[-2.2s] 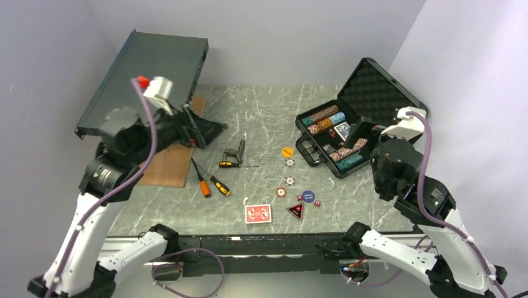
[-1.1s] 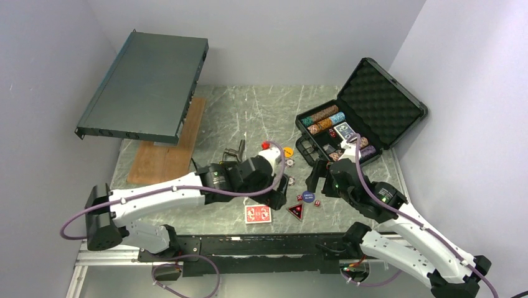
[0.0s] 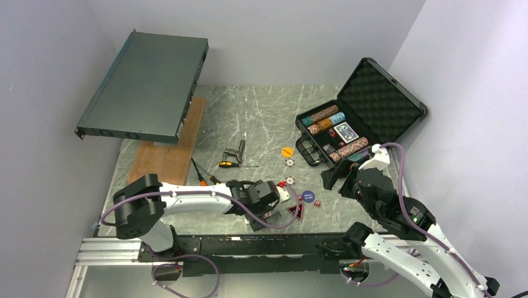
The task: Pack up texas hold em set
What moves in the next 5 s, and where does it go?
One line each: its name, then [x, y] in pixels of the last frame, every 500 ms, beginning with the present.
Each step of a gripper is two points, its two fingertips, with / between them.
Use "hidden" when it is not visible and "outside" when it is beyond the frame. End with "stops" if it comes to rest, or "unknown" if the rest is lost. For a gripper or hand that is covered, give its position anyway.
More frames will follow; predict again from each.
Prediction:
red card deck: [258, 214] [258, 215] [255, 211] [253, 189] [266, 179] [269, 179] [267, 174] [268, 172] stops
robot's left gripper: [249, 202]/[260, 223] [257, 205]/[265, 222] [249, 204]/[258, 219] [244, 178]/[258, 189] [262, 172]/[270, 179] [267, 172]/[270, 178] [266, 167]/[269, 172] [267, 166]/[270, 170] [266, 164]/[270, 166] stops
robot's right gripper: [323, 172]/[347, 178] [316, 177]/[340, 182] [318, 175]/[342, 181] [317, 165]/[343, 166] [267, 193]/[273, 175] [274, 185]/[274, 169] [276, 185]/[270, 172] [272, 182]/[269, 170] [270, 176]/[268, 166] stops

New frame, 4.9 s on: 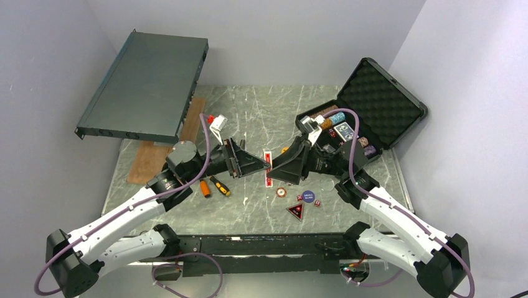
red card deck: [268, 169] [268, 166] [267, 168] [277, 159] [320, 140] [333, 135] [332, 139] stops
robot's left gripper: [266, 163]/[270, 164] [266, 161]/[270, 162] [263, 163]/[269, 163] [233, 163]/[248, 165] [218, 173]/[236, 178] [214, 181]/[231, 189] [216, 181]/[234, 189] stops
robot's right gripper: [267, 173]/[266, 165] [265, 170]/[265, 164] [265, 171]/[265, 165] [271, 156]/[281, 153] [320, 138]/[338, 135] [327, 135]/[342, 127] [325, 142]/[337, 134] [324, 147]/[337, 139] [324, 147]/[337, 139] [322, 146]/[334, 138] [320, 146]/[337, 135]

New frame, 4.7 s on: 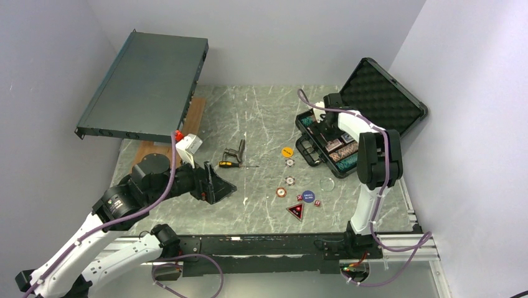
robot's left gripper: [219, 178]/[236, 186] [220, 178]/[236, 187] [223, 179]/[241, 187] [225, 179]/[242, 185] [226, 179]/[243, 185] [226, 179]/[244, 185] [228, 178]/[245, 184] [227, 178]/[244, 184] [227, 178]/[244, 184] [224, 185]/[241, 190] [221, 189]/[238, 194]
robot's right gripper: [322, 146]/[334, 138] [320, 144]/[338, 133] [338, 134]/[343, 132] [327, 139]/[335, 136] [324, 135]/[339, 133] [316, 141]/[324, 141] [328, 126]/[340, 127] [328, 137]/[333, 138] [318, 134]/[336, 136] [304, 143]/[326, 145] [316, 185]/[333, 194]

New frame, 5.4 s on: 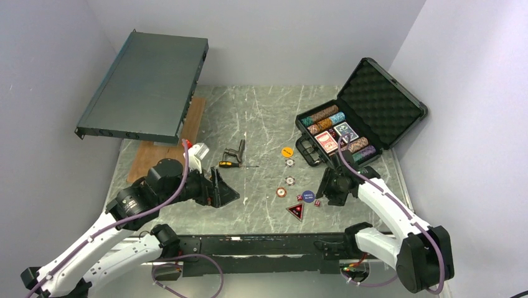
red die: [318, 203] [318, 203] [318, 203] [318, 203] [318, 203] hidden hidden [336, 136] stops
robot's left gripper: [222, 190]/[239, 194] [224, 189]/[241, 194] [223, 189]/[240, 193] [223, 189]/[240, 193] [224, 189]/[240, 193] [227, 187]/[244, 193] [230, 186]/[248, 191] [234, 183]/[251, 188] [234, 183]/[251, 188] [233, 183]/[251, 188] [229, 183]/[245, 189]
robot's right gripper: [317, 197]/[328, 202] [314, 200]/[321, 203] [315, 200]/[320, 203] [315, 201]/[320, 203] [316, 196]/[320, 198] [345, 136]/[347, 139] [342, 138]/[344, 141] [340, 135]/[342, 138] [336, 137]/[338, 140] [332, 132]/[339, 142] [328, 122]/[343, 134]

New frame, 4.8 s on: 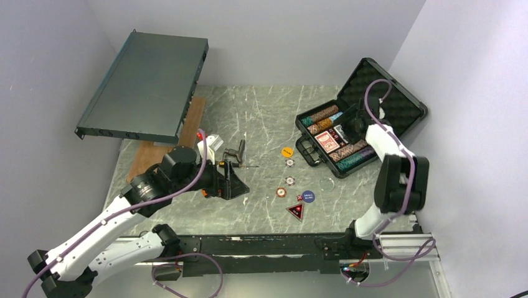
red die: [299, 198] [299, 198] [299, 198] [299, 198] [299, 197] [297, 195] [292, 189] [292, 189] [292, 189] [296, 181] hidden
robot's right gripper: [334, 124]/[344, 136] [297, 169]/[316, 173] [294, 200]/[302, 199] [298, 197]/[303, 197] [297, 197]/[302, 197] [297, 195]/[298, 195] [297, 181]/[302, 181] [289, 186]/[300, 186] [289, 188]/[296, 188] [290, 187]/[294, 187] [329, 141]/[332, 143]

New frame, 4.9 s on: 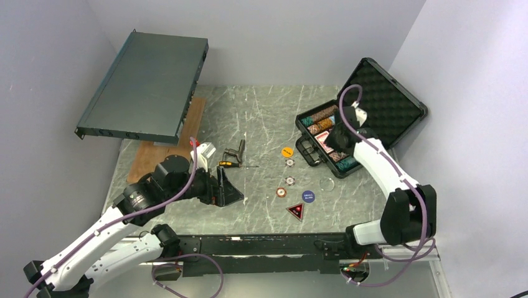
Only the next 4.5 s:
red and black triangular button: [296, 212] [296, 212] [296, 212] [296, 212] [296, 212] [296, 212] [296, 212] [296, 212] [292, 210] [283, 207]
robot's right gripper: [327, 143]/[331, 145] [341, 137]/[344, 140] [342, 139]/[345, 141] [339, 139]/[341, 142] [339, 139]/[341, 142] [336, 133]/[343, 141] [320, 127]/[339, 139] [292, 206]/[315, 206] [277, 218]/[300, 214] [270, 214]/[292, 205]

